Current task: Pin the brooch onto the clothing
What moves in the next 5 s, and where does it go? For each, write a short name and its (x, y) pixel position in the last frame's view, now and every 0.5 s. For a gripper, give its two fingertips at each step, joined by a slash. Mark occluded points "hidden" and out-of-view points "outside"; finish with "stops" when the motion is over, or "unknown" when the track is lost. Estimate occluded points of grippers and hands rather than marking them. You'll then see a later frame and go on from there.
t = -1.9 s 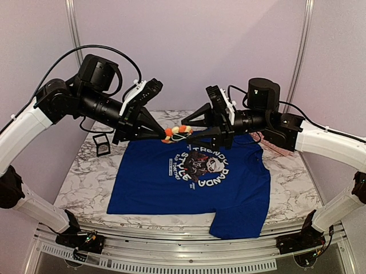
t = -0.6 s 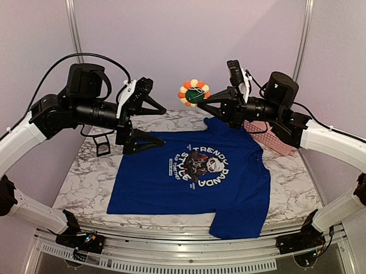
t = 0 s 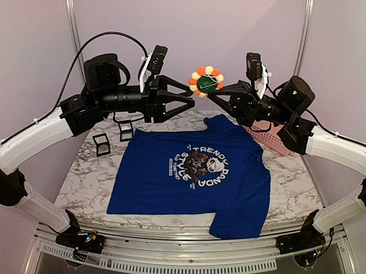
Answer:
orange and yellow flower brooch: (206, 82) (206, 83) (198, 100) (193, 115) (187, 130) (186, 135) (186, 135) (192, 116) (195, 105) (196, 115) (198, 133)
robot's left gripper: (193, 92)/(194, 103) (199, 90)/(199, 94) (192, 105)/(192, 105) (177, 132)/(177, 132) (177, 137)/(177, 137) (177, 137)/(177, 138) (176, 135)/(177, 145) (170, 123)/(176, 148) (190, 108)/(192, 117) (193, 111)/(193, 112) (191, 140)/(192, 141)
robot's right gripper: (208, 93)/(208, 93) (208, 95)/(208, 94) (210, 119)/(209, 99) (209, 121)/(212, 100) (196, 130)/(194, 118) (189, 132)/(189, 126) (188, 129)/(188, 128) (197, 108)/(197, 108) (204, 96)/(204, 95) (205, 101)/(205, 94) (208, 149)/(205, 128)

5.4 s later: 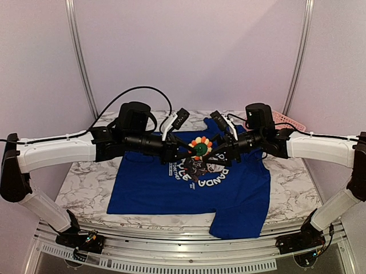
robot's right gripper: (203, 160)/(200, 151) (202, 157)/(200, 152) (202, 155)/(201, 152) (201, 153)/(201, 151) (201, 153)/(200, 151) (200, 153)/(200, 151) (200, 153)/(200, 151) (207, 151)/(205, 144) (208, 151)/(206, 145) (205, 151)/(203, 147) (207, 153)/(205, 147)

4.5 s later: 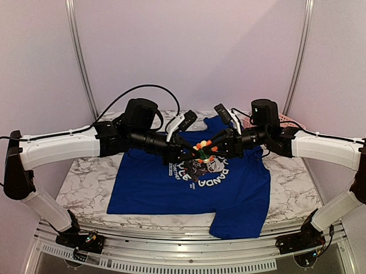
orange and yellow flower brooch: (205, 151) (205, 152) (205, 152) (206, 149) (207, 143) (206, 140) (205, 141) (204, 147) (205, 139) (207, 126) (208, 125)
robot's left gripper: (200, 155)/(200, 156) (200, 156)/(200, 156) (200, 156)/(200, 156) (200, 152)/(200, 153) (201, 144)/(201, 145) (201, 144)/(201, 144) (200, 144)/(201, 146) (189, 134)/(191, 152) (193, 137)/(196, 154) (201, 130)/(203, 136) (203, 128)/(204, 131)
robot's right gripper: (205, 151)/(203, 147) (207, 153)/(205, 147) (204, 154)/(202, 149) (211, 154)/(208, 148) (213, 151)/(212, 150) (213, 148)/(212, 145) (212, 147)/(212, 146) (211, 153)/(211, 153) (212, 145)/(212, 145) (213, 131)/(212, 131) (212, 131)/(212, 131)

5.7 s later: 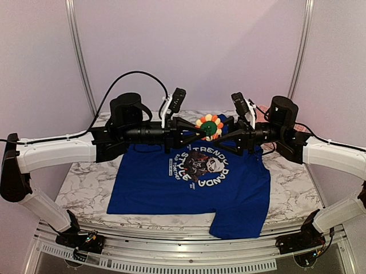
robot's right gripper: (214, 144)/(209, 132) (210, 140)/(207, 135) (208, 138)/(207, 136) (207, 136)/(206, 135) (205, 135)/(205, 134) (205, 136)/(205, 134) (206, 136)/(206, 135) (203, 134)/(204, 133) (205, 133)/(206, 130) (211, 129)/(212, 127) (208, 133)/(210, 132)

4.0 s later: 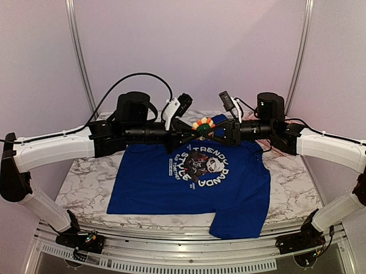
orange and yellow flower brooch: (204, 128) (203, 128) (203, 127) (203, 126) (206, 142) (203, 149) (202, 151) (207, 120) (212, 87) (214, 71) (213, 75)
robot's left gripper: (200, 134)/(200, 135) (200, 136)/(201, 137) (200, 132)/(201, 133) (200, 132)/(201, 133) (201, 145)/(202, 147) (198, 153)/(199, 155) (197, 154)/(197, 156) (181, 125)/(188, 144) (196, 82)/(202, 97) (209, 83)/(211, 90) (211, 86)/(211, 86)
robot's right gripper: (204, 133)/(205, 131) (212, 128)/(213, 125) (208, 134)/(210, 132) (205, 134)/(206, 133) (217, 132)/(220, 125) (206, 146)/(206, 138) (204, 149)/(204, 147) (217, 105)/(218, 105) (221, 71)/(222, 70) (220, 72)/(220, 71) (219, 73)/(219, 72)

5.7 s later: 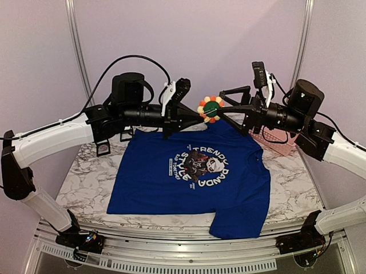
orange and yellow flower brooch: (211, 110) (201, 145) (199, 150) (203, 136) (214, 110) (214, 109) (212, 117) (189, 141) (182, 155) (195, 155) (200, 153)
robot's left gripper: (203, 119)/(203, 119) (191, 155)/(190, 155) (189, 157)/(189, 157) (182, 131)/(184, 156) (201, 114)/(205, 128) (210, 107)/(212, 112) (207, 117)/(208, 118) (181, 144)/(181, 145) (178, 153)/(178, 154) (190, 154)/(191, 155) (196, 151)/(197, 152)
robot's right gripper: (217, 111)/(220, 95) (206, 140)/(207, 127) (201, 147)/(200, 145) (208, 134)/(208, 133) (221, 107)/(221, 107) (223, 103)/(223, 103) (217, 117)/(215, 107) (215, 119)/(217, 103) (215, 134)/(217, 118) (211, 151)/(210, 134) (202, 154)/(200, 142)

